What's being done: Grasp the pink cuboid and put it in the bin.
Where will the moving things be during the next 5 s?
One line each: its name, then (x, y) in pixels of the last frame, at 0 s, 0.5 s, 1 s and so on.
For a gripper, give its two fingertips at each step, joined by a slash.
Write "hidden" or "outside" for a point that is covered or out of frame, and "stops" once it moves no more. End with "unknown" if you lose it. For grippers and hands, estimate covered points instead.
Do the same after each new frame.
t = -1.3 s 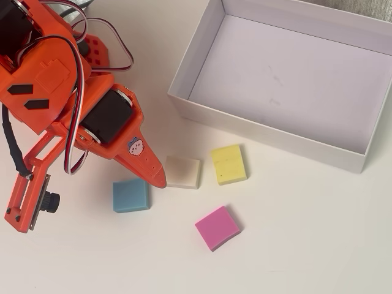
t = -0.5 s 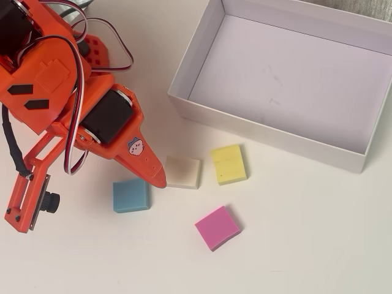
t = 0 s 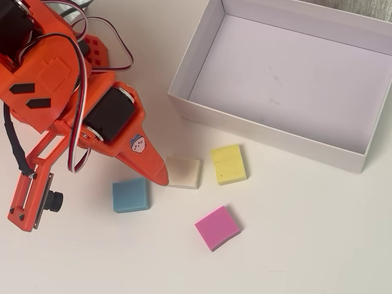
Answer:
pink cuboid: (218, 228) (218, 228) (218, 228) (218, 228) hidden hidden hidden hidden (255, 95) (254, 76) (255, 60)
gripper: (163, 183)/(163, 183) (151, 185)/(166, 192) (197, 210)/(230, 238) (172, 202)/outside (178, 208)/outside (198, 211)/(254, 284) (200, 208)/(240, 255) (199, 209)/(212, 224) (218, 192)/(237, 201) (237, 17)/(258, 7) (243, 68)/(280, 49)

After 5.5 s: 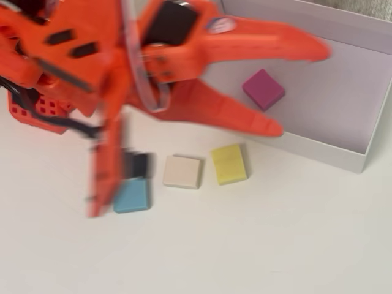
gripper: (280, 146)/(332, 104) (140, 180)/(173, 189) (139, 177)/(139, 177) (142, 176)/(142, 176) stops

